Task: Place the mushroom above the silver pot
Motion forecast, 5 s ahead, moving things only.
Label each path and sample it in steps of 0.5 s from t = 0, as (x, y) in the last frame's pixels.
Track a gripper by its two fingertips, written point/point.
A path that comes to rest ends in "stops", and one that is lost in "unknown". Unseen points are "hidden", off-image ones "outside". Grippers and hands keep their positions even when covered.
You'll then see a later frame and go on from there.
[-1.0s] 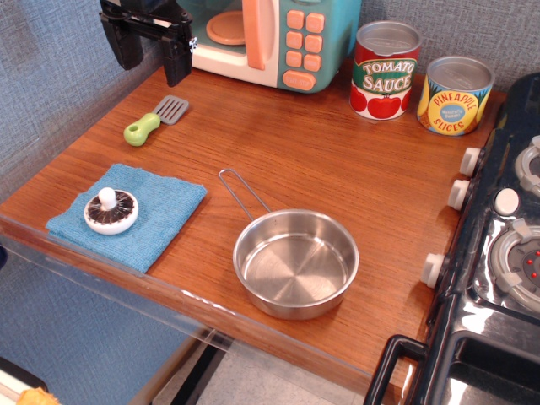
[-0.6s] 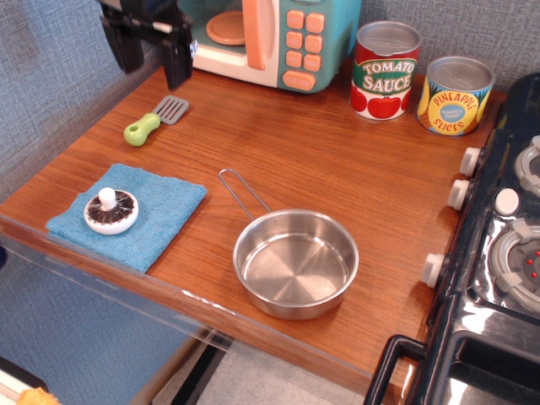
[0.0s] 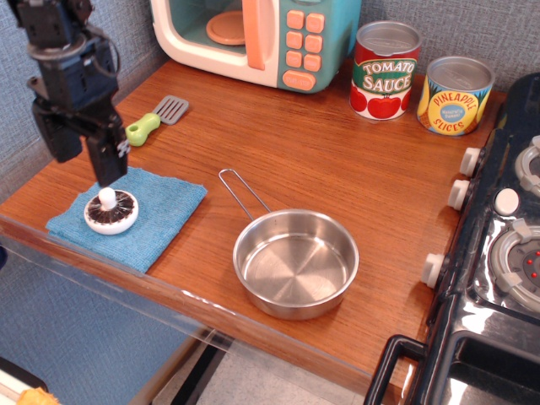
white and brown toy mushroom: (111, 211) (111, 211) (111, 211) (119, 192) (126, 173) (222, 148) (334, 158) (349, 157) stops
black robot gripper: (67, 158)/(111, 182) (76, 176)/(116, 200) (86, 193)/(121, 217) (102, 181)/(125, 197) (117, 169)/(128, 177) (212, 145)/(226, 153) (323, 154)/(341, 161) (338, 141)/(360, 152) (327, 138)/(374, 164) (275, 90)/(327, 111) (224, 105)/(276, 127)

